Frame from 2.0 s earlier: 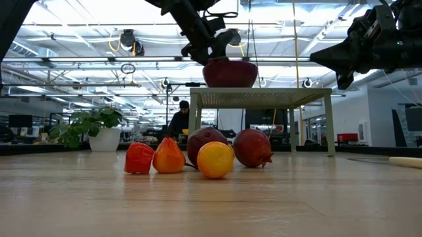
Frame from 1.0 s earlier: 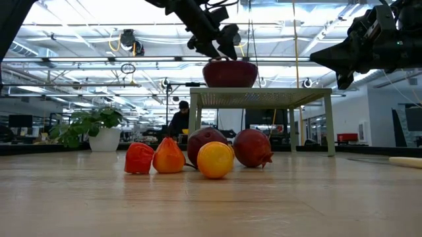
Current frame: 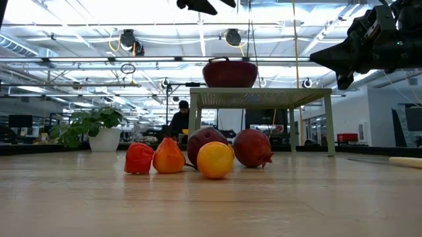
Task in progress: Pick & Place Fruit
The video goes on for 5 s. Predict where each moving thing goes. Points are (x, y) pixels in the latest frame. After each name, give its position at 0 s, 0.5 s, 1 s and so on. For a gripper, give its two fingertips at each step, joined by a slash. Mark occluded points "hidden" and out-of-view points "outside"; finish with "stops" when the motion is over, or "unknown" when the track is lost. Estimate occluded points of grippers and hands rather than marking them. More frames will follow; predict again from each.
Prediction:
robot's left gripper: (218, 12)/(235, 4) outside outside outside outside outside (197, 8)/outside (223, 33)/outside (217, 90)/(267, 58) (205, 96)/(248, 74) (203, 124)/(244, 111)

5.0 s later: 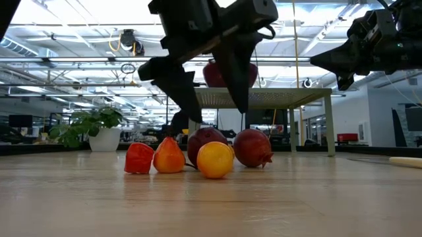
dark red plum: (208, 147) (208, 147) (208, 147) (207, 147) (206, 147) (205, 147) (206, 93) (206, 39) (229, 10) (229, 14) (224, 22)
robot's left gripper: (203, 124)/(244, 111) (193, 146)/(233, 144) (193, 151)/(231, 152) (192, 159)/(228, 162) (191, 159)/(227, 163) (198, 159)/(220, 161) (200, 140)/(221, 138) (205, 54)/(224, 42) (233, 14)/outside (229, 21)/(242, 10) (223, 28)/(236, 21)

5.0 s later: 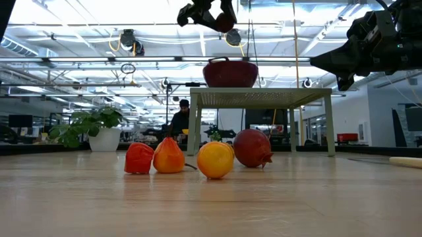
dark red plum: (224, 22) (221, 29) (219, 40) (219, 49) (219, 53) (218, 56) (219, 62) (219, 65) (219, 65) (218, 66) (216, 67)
robot's left gripper: (223, 28)/(236, 21) (220, 34)/(232, 28) (216, 46)/(229, 40) (220, 56)/(232, 50) (217, 61)/(229, 57) (218, 62)/(229, 58) (216, 62)/(232, 57) (217, 48)/(233, 41) (211, 32)/(228, 22) (205, 6)/outside (195, 10)/outside
robot's right gripper: (310, 63)/(310, 63) (310, 63)/(310, 63) (310, 63)/(310, 63) (310, 63)/(310, 63) (310, 63)/(310, 63) (310, 63)/(310, 63) (310, 63)/(310, 63) (310, 63)/(310, 63) (310, 63)/(310, 63) (311, 61)/(311, 62) (315, 51)/(315, 52)

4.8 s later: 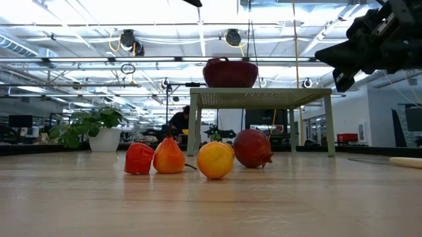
robot's left gripper: (202, 5)/outside (189, 12)/(199, 5) (176, 15)/(178, 12) (153, 24)/(153, 23) (120, 24)/(120, 22) (98, 33)/(97, 31) (86, 45)/(85, 44) (82, 56)/(81, 56) (81, 58)/(81, 57) (84, 59)/(82, 58) (83, 52)/(82, 52)
robot's right gripper: (315, 56)/(315, 56) (315, 46)/(313, 50) (314, 43)/(310, 51) (301, 33)/(298, 41) (287, 27)/(285, 34) (264, 11)/(263, 20) (256, 17)/(255, 25) (248, 27)/(247, 36) (252, 49)/(249, 61) (248, 52)/(245, 68) (241, 55)/(239, 71)

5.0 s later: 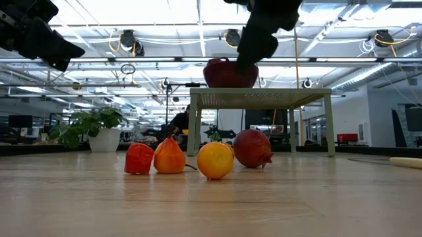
robot's right gripper: (241, 55)/(239, 71) (242, 83)/(240, 96) (245, 90)/(243, 101) (246, 97)/(244, 107) (240, 111)/(243, 120) (240, 112)/(243, 119) (240, 112)/(248, 121) (237, 112)/(247, 121) (236, 112)/(247, 122) (245, 114)/(262, 128) (241, 112)/(261, 128)

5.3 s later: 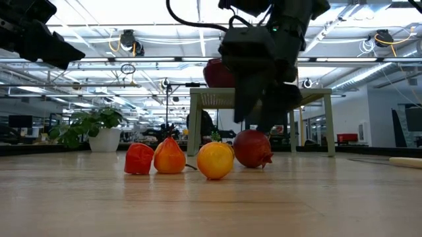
red pomegranate: (253, 148) (291, 149) (333, 149) stops
robot's right gripper: (237, 119)/(259, 133) (238, 140)/(260, 147) (229, 130)/(252, 138) (223, 125)/(244, 134) (236, 122)/(249, 139) (255, 111)/(258, 139) (254, 100)/(256, 124) (315, 67)/(299, 89) (340, 96)/(313, 103) (355, 131)/(323, 134) (350, 145)/(319, 146)

